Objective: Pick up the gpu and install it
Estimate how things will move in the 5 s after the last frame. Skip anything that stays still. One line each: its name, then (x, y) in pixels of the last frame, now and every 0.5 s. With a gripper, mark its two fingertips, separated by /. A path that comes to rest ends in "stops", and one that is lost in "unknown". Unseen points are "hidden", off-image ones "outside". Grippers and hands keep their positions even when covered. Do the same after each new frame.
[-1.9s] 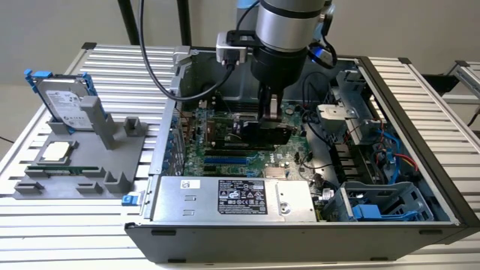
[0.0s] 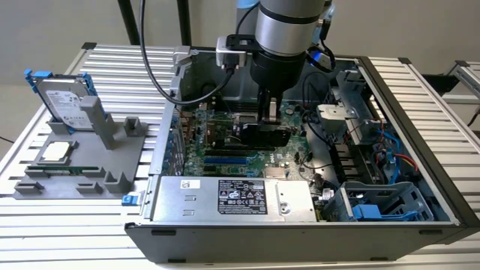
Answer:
black graphics card: (251, 134) (250, 136) (249, 137) (249, 137) (249, 138) (249, 138) (248, 138) (246, 139) (243, 139) stops
gripper: (261, 132)/(261, 132) (261, 133)/(261, 133) (261, 134)/(261, 134) (260, 135)/(260, 135) (260, 135)/(260, 135) (260, 135)/(260, 135) (260, 135)/(260, 135) (258, 136)/(258, 136) (255, 137)/(255, 137) stops

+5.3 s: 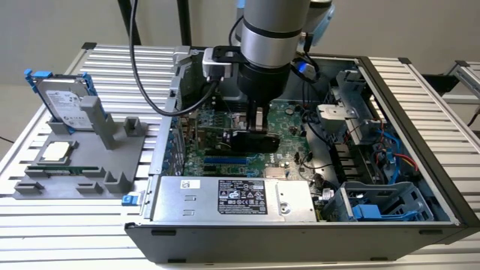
black graphics card: (239, 140) (237, 141) (236, 142) (235, 143) (233, 145) (231, 146) (228, 147) (226, 147) stops
gripper: (251, 139)/(251, 139) (250, 139)/(250, 139) (248, 140)/(248, 140) (247, 141)/(247, 141) (246, 144)/(246, 144) (243, 145)/(243, 145) (240, 145)/(240, 145) (238, 146)/(238, 146) stops

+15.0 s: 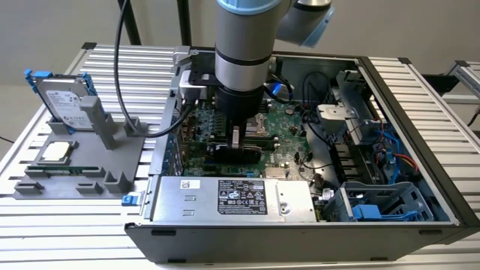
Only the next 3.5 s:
gripper: (233, 153)/(233, 153) (233, 153)/(233, 153) (233, 154)/(233, 154) (234, 134)/(232, 168) (234, 132)/(233, 166) (235, 124)/(233, 159) (234, 133)/(234, 147) (234, 142)/(234, 142)

